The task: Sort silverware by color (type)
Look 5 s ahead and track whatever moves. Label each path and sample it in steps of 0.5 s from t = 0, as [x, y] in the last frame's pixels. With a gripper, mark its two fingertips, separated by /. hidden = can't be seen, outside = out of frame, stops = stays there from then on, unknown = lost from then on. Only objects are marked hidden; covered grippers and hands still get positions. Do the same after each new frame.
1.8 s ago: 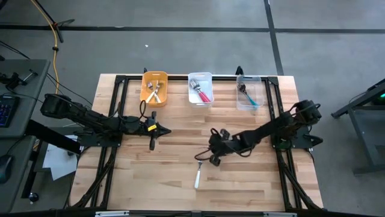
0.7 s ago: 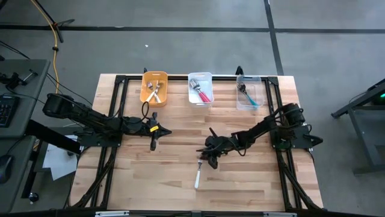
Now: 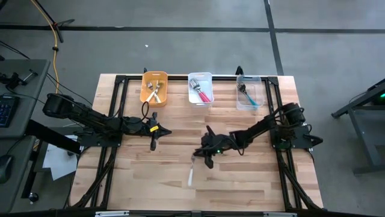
white-handled fork: [191, 171] [187, 154] [182, 148] [182, 149] [182, 149] [182, 149] [181, 144] [176, 134] [171, 123] [161, 105] [154, 94]
robot's left gripper: [172, 133]/[172, 133] [172, 132]/[172, 134] [173, 131]/[173, 137] [183, 139]/[182, 146] [183, 141]/[181, 148] [186, 143]/[185, 149] [186, 144]/[186, 145] [184, 137]/[184, 138] [173, 122]/[174, 123] [160, 94]/[161, 95] [155, 87]/[156, 87]
robot's right gripper: [194, 154]/[194, 154] [191, 142]/[191, 142] [187, 137]/[187, 137] [187, 135]/[187, 135] [188, 138]/[188, 138] [186, 137]/[186, 137] [186, 137]/[187, 136] [188, 132]/[189, 125] [202, 122]/[202, 122] [212, 120]/[212, 120] [213, 123]/[213, 123]

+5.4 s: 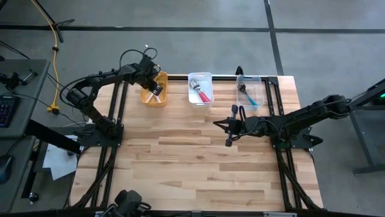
robot's left gripper: [154, 87]/[155, 88] [156, 84]/[158, 86] [164, 94]/[165, 95] [162, 113]/[162, 113] [157, 118]/[157, 118] [156, 116]/[156, 116] [152, 117]/[152, 117] [151, 115]/[151, 115] [151, 110]/[151, 110] stops
robot's right gripper: [213, 123]/[213, 123] [213, 123]/[213, 123] [221, 124]/[221, 124] [233, 116]/[233, 116] [236, 114]/[236, 114] [237, 113]/[237, 113] [241, 112]/[241, 112] [244, 109]/[244, 109] [245, 105]/[245, 105] stops

